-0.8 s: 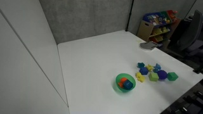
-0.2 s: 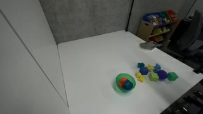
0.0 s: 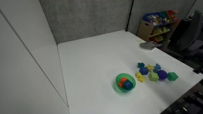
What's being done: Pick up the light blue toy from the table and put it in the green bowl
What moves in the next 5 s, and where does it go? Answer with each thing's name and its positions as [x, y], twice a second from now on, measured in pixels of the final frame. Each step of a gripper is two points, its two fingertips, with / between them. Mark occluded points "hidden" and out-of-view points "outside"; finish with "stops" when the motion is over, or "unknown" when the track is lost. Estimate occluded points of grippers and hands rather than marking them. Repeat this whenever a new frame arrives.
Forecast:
light blue toy: [157, 68] [157, 68] [157, 68] [157, 68] [157, 68] [157, 67] [157, 66] [156, 65] [152, 64] [144, 64] [138, 66]
gripper: outside outside [187, 46]/[179, 49] [175, 51]/[167, 53] [167, 57]/[159, 58] [165, 63]/[156, 64] [163, 67]/[156, 68] [160, 66]/[157, 67] [155, 59]/[153, 59] [146, 58]/[144, 58] [140, 64]/[138, 65]

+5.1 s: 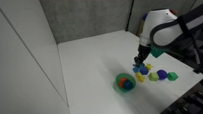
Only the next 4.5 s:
light blue toy: [137, 68] [138, 68] [137, 70] [134, 72] [130, 75] stops
gripper: [140, 65]/[138, 66] [141, 66]/[139, 67] [141, 68]/[139, 69] [136, 69]/[135, 71] [136, 70]/[133, 75] [137, 67]/[131, 75] [145, 61]/[138, 68] [161, 55]/[153, 59] [178, 46]/[170, 50] [193, 36]/[185, 40]

